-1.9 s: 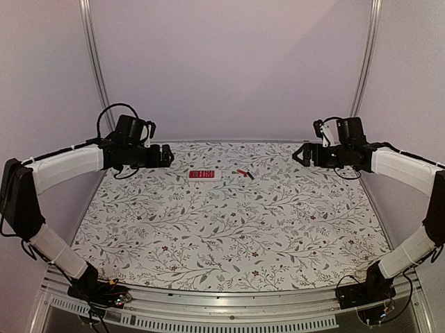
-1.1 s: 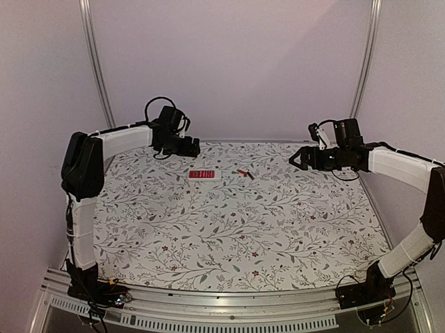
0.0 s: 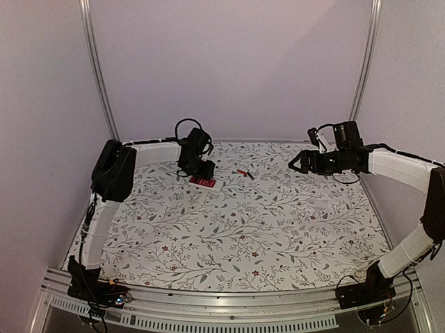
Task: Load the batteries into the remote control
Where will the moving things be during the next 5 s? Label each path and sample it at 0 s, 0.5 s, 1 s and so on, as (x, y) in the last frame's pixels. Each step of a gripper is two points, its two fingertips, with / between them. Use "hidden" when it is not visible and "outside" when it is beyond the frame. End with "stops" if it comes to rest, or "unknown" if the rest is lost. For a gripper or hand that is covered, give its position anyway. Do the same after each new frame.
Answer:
red and white remote control: (206, 183) (197, 218) (195, 223) (195, 223) (195, 223) (195, 223) (210, 230) (236, 243) (248, 248) (245, 233) (232, 171)
robot's left gripper: (200, 174)/(213, 177) (202, 207)/(213, 212) (160, 170)/(184, 169) (133, 177)/(158, 170) (129, 180)/(153, 172) (128, 182)/(152, 173) (129, 183)/(153, 175) (133, 184)/(156, 175) (133, 183)/(156, 175) (128, 178)/(149, 169) (160, 168)/(173, 173)
robot's right gripper: (289, 166)/(307, 168) (277, 176)/(295, 175) (245, 190)/(264, 179) (201, 230)/(220, 211) (194, 232)/(211, 214) (193, 231)/(206, 216) (206, 236)/(214, 225) (250, 259)/(259, 244) (248, 259)/(259, 242) (244, 256)/(252, 244) (228, 172)/(236, 165)

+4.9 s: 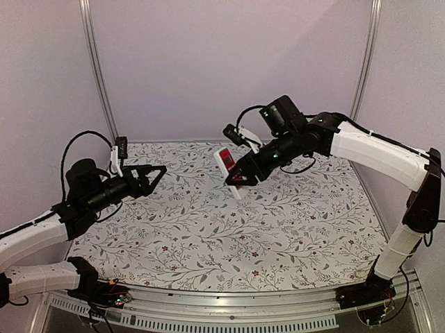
red and white remote control: (231, 173) (234, 164) (238, 156) (238, 151) (237, 146) (241, 152) (245, 159) (248, 161) (254, 163) (258, 165) (259, 164)
white battery cover: hidden hidden hidden hidden (232, 163) (235, 169) (237, 174) (240, 175) (243, 178) stops
robot's left gripper: (152, 168)/(166, 169) (211, 168)/(217, 191) (246, 171)/(248, 197) (248, 172)/(249, 188) (241, 163)/(249, 175) (237, 170)/(249, 182) (236, 171)/(249, 184) (239, 170)/(252, 183) (220, 168)/(240, 184) (209, 176)/(228, 181) (237, 186)/(247, 186)
robot's right gripper: (227, 184)/(235, 176) (232, 169)/(234, 159) (237, 164)/(235, 152) (237, 169)/(234, 158) (240, 165)/(246, 151) (241, 160)/(255, 153) (246, 155)/(255, 154) (250, 152)/(253, 152) (259, 156)/(262, 157) (264, 155)/(266, 155) (262, 157)/(263, 158)

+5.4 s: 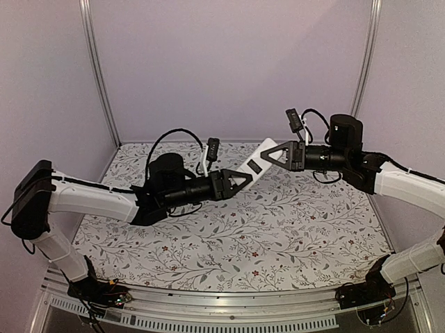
red and white remote control: (258, 164) (259, 163) (262, 160) (261, 157) (261, 156) (263, 157) (265, 158) (276, 163) (288, 169) (286, 174) (288, 175)
white battery cover: (245, 178) (246, 177) (249, 173) (248, 170) (248, 169) (247, 171) (242, 176) (236, 188) (231, 210) (230, 232) (231, 238)
robot's left gripper: (244, 178)/(251, 177) (242, 179)/(248, 177) (242, 177)/(246, 176) (241, 174)/(248, 171) (244, 169)/(247, 166) (244, 172)/(248, 166) (240, 171)/(243, 169) (239, 174)/(240, 173) (237, 211)/(239, 211) (234, 231)/(237, 231) (222, 226)/(234, 227)
robot's right gripper: (262, 156)/(263, 156) (264, 155)/(265, 155) (267, 151)/(268, 152) (267, 149)/(267, 149) (266, 148)/(267, 149) (267, 149)/(268, 149) (269, 148)/(270, 150) (281, 152)/(283, 154) (293, 161)/(295, 163) (290, 167)/(291, 169) (292, 168)/(294, 169)

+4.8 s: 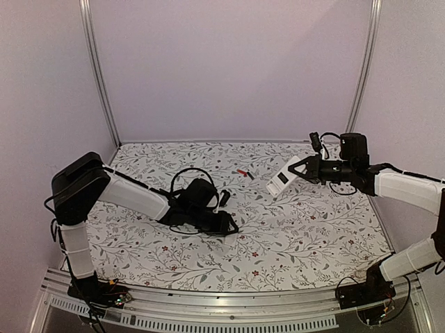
red and white remote control: (286, 176) (292, 175) (296, 175) (294, 173) (280, 165) (257, 188) (234, 199) (224, 207) (226, 210) stops
robot's left gripper: (229, 230)/(237, 230) (222, 199)/(238, 201) (236, 184)/(253, 186) (237, 182)/(253, 184) (223, 178)/(237, 179) (209, 170)/(224, 169) (201, 172)/(216, 171) (196, 173)/(210, 171) (195, 173)/(209, 171) (195, 171)/(209, 168) (194, 167)/(209, 165)
robot's right gripper: (290, 169)/(292, 170) (298, 167)/(299, 169) (302, 169)/(304, 170) (299, 166)/(301, 168) (284, 158)/(286, 160) (261, 180)/(263, 182) (233, 192)/(235, 193) (225, 199)/(232, 203) (246, 193)/(258, 193) (252, 175)/(263, 173) (252, 180)/(262, 177)

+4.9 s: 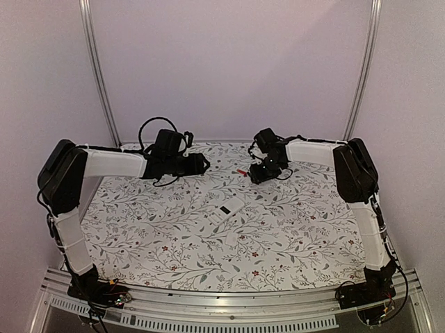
red battery: (242, 172) (242, 172) (240, 173) (234, 176) (232, 177) (233, 176) (234, 176) (234, 176) hidden hidden hidden
black battery: (250, 176) hidden hidden hidden hidden (251, 229) stops
robot's left gripper: (194, 167)/(209, 165) (192, 166)/(207, 164) (190, 167)/(204, 164) (190, 167)/(204, 164) (194, 175)/(208, 173) (213, 175)/(226, 174) (210, 176)/(223, 175) (199, 171)/(212, 170) (192, 166)/(205, 164) (187, 161)/(201, 159) (184, 164)/(199, 161)
robot's right gripper: (253, 181)/(263, 178) (250, 180)/(257, 177) (251, 179)/(253, 178) (268, 198)/(269, 197) (253, 229)/(255, 228) (251, 228)/(262, 222) (243, 172)/(254, 168) (234, 179)/(244, 175) (233, 181)/(240, 177) (233, 180)/(236, 179) (238, 183)/(239, 182)

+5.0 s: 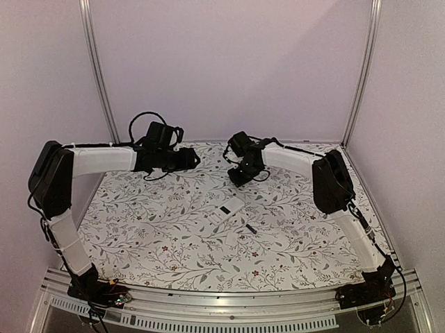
red and white remote control: (226, 210) (226, 210) hidden hidden hidden (226, 210) (226, 210) (227, 207) (228, 201) (235, 186) (243, 181)
red battery: hidden (237, 176) (225, 207) (214, 237) stops
robot's left gripper: (184, 164)/(199, 161) (173, 164)/(190, 160) (159, 169)/(183, 166) (157, 171)/(180, 168) (156, 174)/(180, 172) (178, 177)/(202, 184) (212, 198)/(231, 212) (214, 209)/(229, 223) (217, 210)/(227, 218) (223, 180)/(235, 188) (237, 186)/(249, 194)
robot's right gripper: (237, 182)/(238, 181) (239, 180)/(240, 179) (218, 230)/(219, 229) (217, 241)/(219, 239) (214, 243)/(223, 234) (225, 200)/(246, 185) (276, 177)/(300, 172) (275, 183)/(298, 180) (272, 188)/(292, 190) (259, 182)/(273, 190) (249, 174)/(257, 181)

